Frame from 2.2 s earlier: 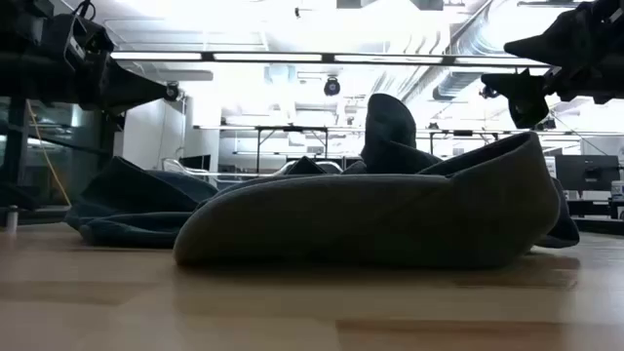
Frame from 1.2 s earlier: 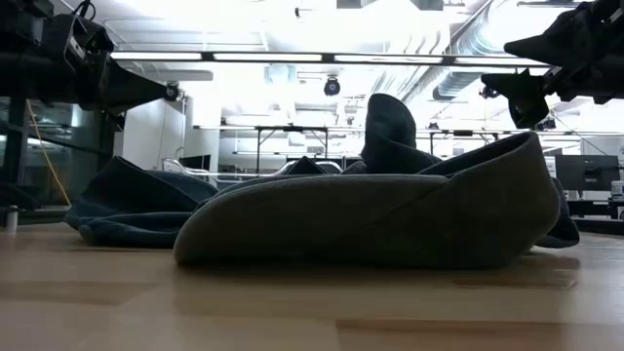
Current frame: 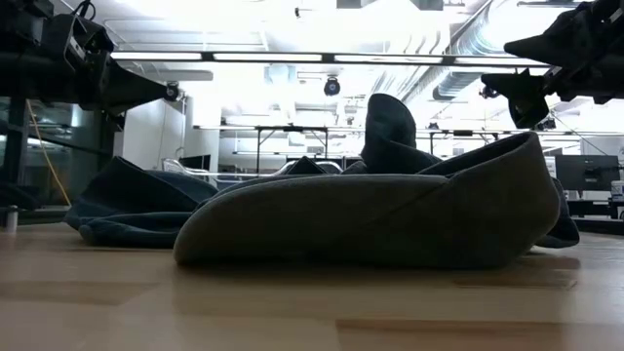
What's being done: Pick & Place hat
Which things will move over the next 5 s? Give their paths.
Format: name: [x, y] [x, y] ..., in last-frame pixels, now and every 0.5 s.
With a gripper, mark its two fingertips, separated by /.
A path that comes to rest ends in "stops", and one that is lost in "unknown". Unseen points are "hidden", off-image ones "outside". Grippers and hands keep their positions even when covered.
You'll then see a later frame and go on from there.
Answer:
robot's right gripper: [506, 48]/[483, 76] [506, 48]/[483, 76] [506, 48]/[483, 76] [506, 48]/[483, 76] [506, 48]/[483, 76] [506, 48]/[483, 76] [505, 62]/[484, 90] [487, 52]/[474, 82] [480, 14]/[449, 45] [442, 35]/[411, 51] [427, 70]/[398, 75]

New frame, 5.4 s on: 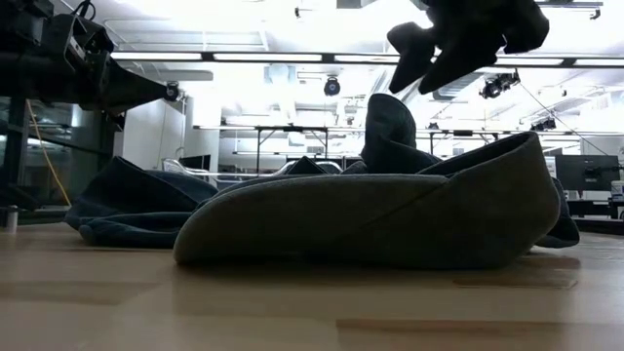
navy baseball cap: [449, 180] [449, 180] [449, 180] [449, 180] [449, 181] [449, 181] [449, 182] [445, 178] [425, 155] [409, 124] [409, 91]
gray-brown flat cap: [375, 212] [375, 212] [375, 212] [375, 212] [375, 212] [375, 212] [375, 212] [371, 212] [348, 212] [331, 212] [331, 212]
robot's right gripper: [420, 93]/[392, 92] [420, 99]/[390, 96] [431, 89]/[390, 89] [420, 92]/[372, 99] [413, 121]/[366, 125] [407, 128]/[357, 130] [417, 144]/[361, 147] [394, 159]/[366, 157] [391, 148]/[389, 148] [401, 98]/[400, 98] [406, 54]/[405, 54]

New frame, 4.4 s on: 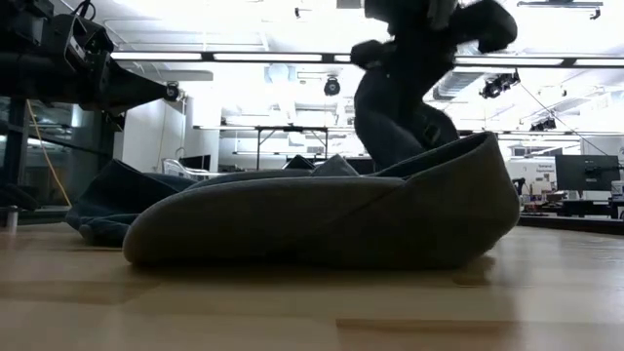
navy baseball cap: [409, 137] [409, 94] [401, 92] [385, 96] [376, 80] [383, 101] [377, 134] [376, 155] [378, 167] [376, 178] [375, 187]
robot's right gripper: [402, 113]/[400, 113] [402, 57]/[401, 58] [404, 65]/[404, 66] [409, 76]/[410, 77] [404, 54]/[404, 55] [411, 77]/[412, 78] [403, 118]/[404, 119] [400, 142]/[401, 143] [401, 148]/[406, 150] [395, 140]/[411, 148] [404, 130]/[417, 140]

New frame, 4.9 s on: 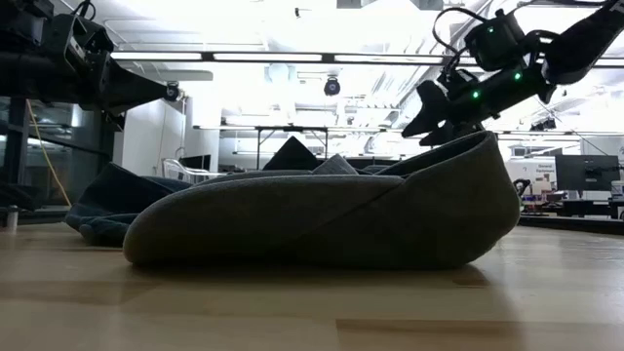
robot's right gripper: [402, 133]/[417, 142] [417, 96]/[416, 116] [468, 108]/[453, 129] [487, 158]/[481, 166] [452, 187]/[458, 193] [459, 196]/[471, 212] [458, 204]/[474, 223] [440, 210]/[456, 230] [442, 215]/[454, 235] [458, 224]/[458, 225] [479, 204]/[479, 205]

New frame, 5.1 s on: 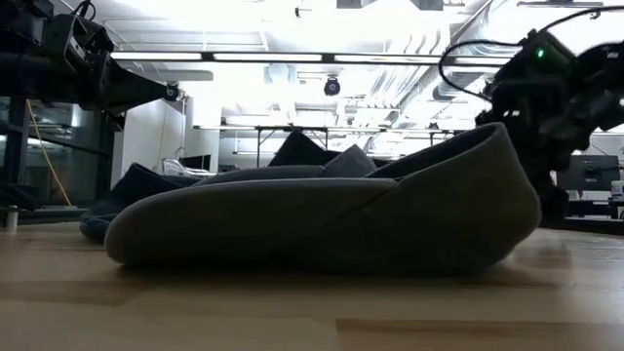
gray baseball cap: hidden hidden [505, 142] [501, 116] [494, 105] [483, 101] [463, 92] [441, 86] [411, 89] [382, 92] [365, 93]
robot's left gripper: [165, 94]/[165, 94] [165, 94]/[165, 94] [165, 94]/[165, 94] [165, 94]/[165, 94] [165, 94]/[165, 94] [166, 95]/[166, 95] [166, 95]/[165, 92] [176, 69]/[170, 44] [237, 30]/[228, 6] [295, 13]/outside [326, 32]/[323, 9]
robot's right gripper: [486, 196]/[486, 196] [509, 127]/[509, 128] [509, 85]/[509, 85] [497, 56]/[497, 56] [487, 42]/[487, 42] [481, 42]/[481, 42] [477, 42]/[477, 42] [443, 34]/[443, 34] [395, 33]/[395, 33] [375, 40]/[375, 41] [372, 42]/[372, 42]

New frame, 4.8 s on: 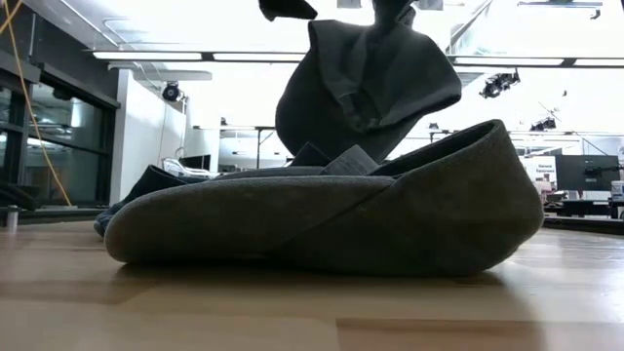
gray baseball cap: [365, 94] [365, 92] [367, 89] [368, 91] [348, 91] [311, 91] [274, 110] [263, 127] [254, 144] [251, 163] [249, 179]
robot's left gripper: [315, 19]/outside [332, 51]/[333, 29] [329, 57]/[331, 45] [330, 52]/[330, 52] [318, 65]/[318, 64] [285, 49]/[286, 49] [244, 77]/[244, 77] [235, 95]/[235, 95] [223, 115]/[223, 115] [215, 138]/[215, 137] [213, 154]/[217, 148]
robot's right gripper: [374, 42]/[374, 42] [373, 38]/[373, 38] [383, 38]/[383, 38] [392, 31]/[389, 35] [413, 1]/[410, 10] outside/[438, 2] [435, 17]/[435, 29] [410, 35]/[414, 47] [402, 44]/[408, 54] [397, 48]/[404, 58] [397, 49]/[404, 58]

